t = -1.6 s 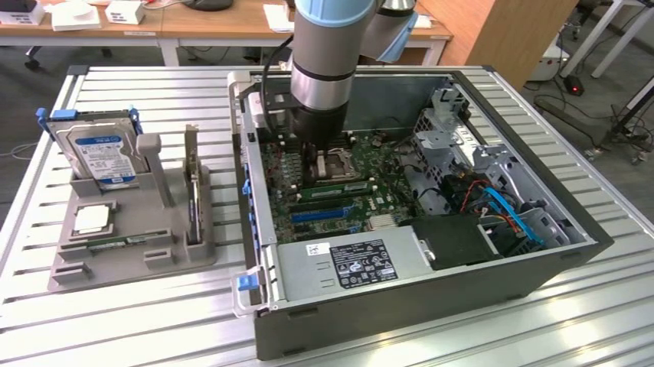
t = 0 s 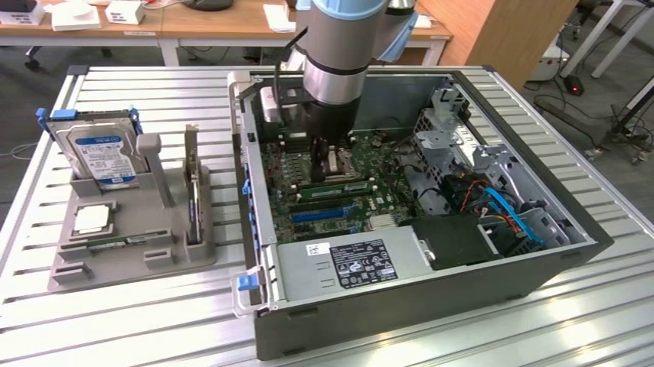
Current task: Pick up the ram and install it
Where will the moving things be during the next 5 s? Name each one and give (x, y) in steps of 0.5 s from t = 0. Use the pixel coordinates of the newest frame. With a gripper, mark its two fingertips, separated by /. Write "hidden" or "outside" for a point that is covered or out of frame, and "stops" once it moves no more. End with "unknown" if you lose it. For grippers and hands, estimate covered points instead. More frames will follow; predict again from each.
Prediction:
gripper: (317, 180)/(317, 180) (324, 179)/(324, 179) (331, 179)/(331, 179) (338, 178)/(338, 178) (344, 177)/(344, 177) (350, 177)/(350, 177) (354, 176)/(354, 176) (358, 176)/(358, 176) stops

